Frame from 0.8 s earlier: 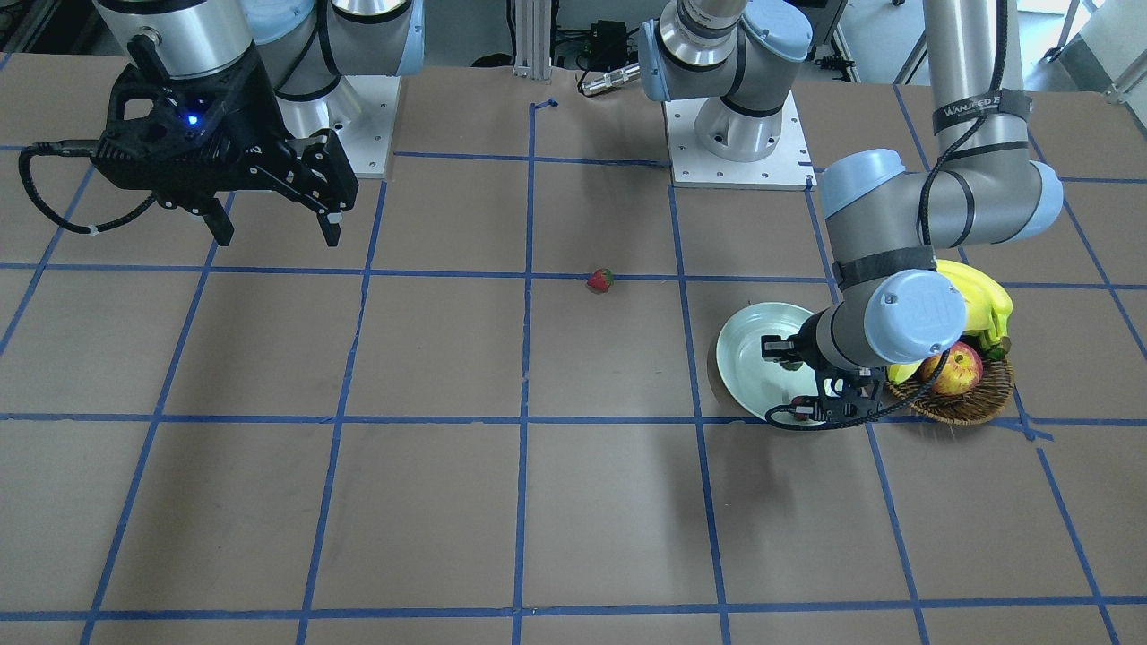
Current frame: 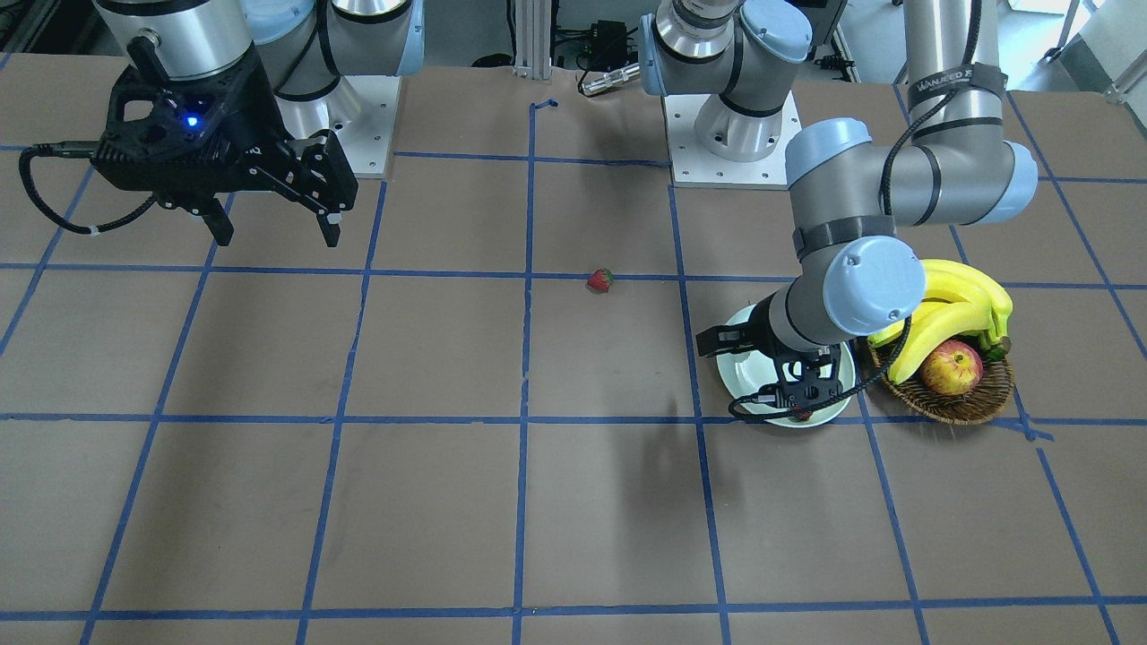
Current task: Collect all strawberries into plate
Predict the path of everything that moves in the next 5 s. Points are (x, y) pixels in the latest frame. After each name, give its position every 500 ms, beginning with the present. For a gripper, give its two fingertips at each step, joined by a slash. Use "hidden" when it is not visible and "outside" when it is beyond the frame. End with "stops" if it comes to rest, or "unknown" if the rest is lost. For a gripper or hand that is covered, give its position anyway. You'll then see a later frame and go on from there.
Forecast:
red strawberry: (600, 279) (600, 279) hidden hidden hidden hidden hidden hidden hidden (806, 367) (825, 363)
robot's left gripper: (763, 339)/(702, 348) (647, 297)/(591, 315) (620, 284)/(566, 299) (619, 276)/(565, 288) (623, 277)/(571, 286) (608, 282)/(582, 287) (605, 290)/(584, 293) (658, 330)/(635, 333) (787, 354)/(763, 355) (822, 348)/(787, 350) (870, 344)/(801, 349)

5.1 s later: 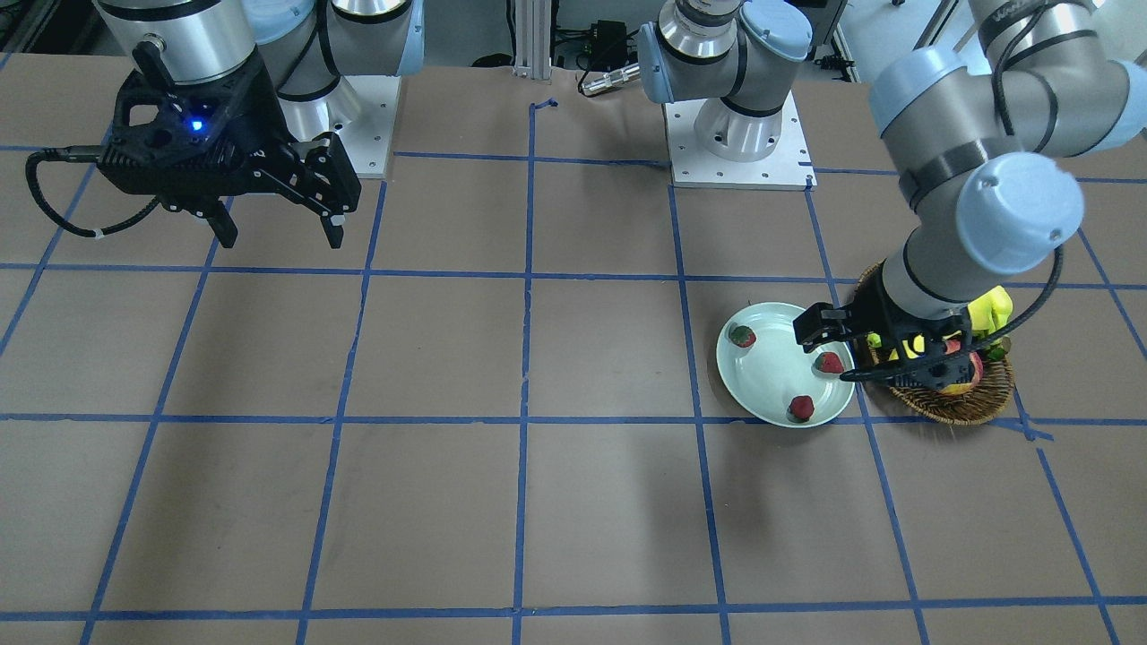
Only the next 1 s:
robot's left gripper: (880, 339)/(809, 344) (920, 253)/(834, 265) (860, 213)/(773, 221)

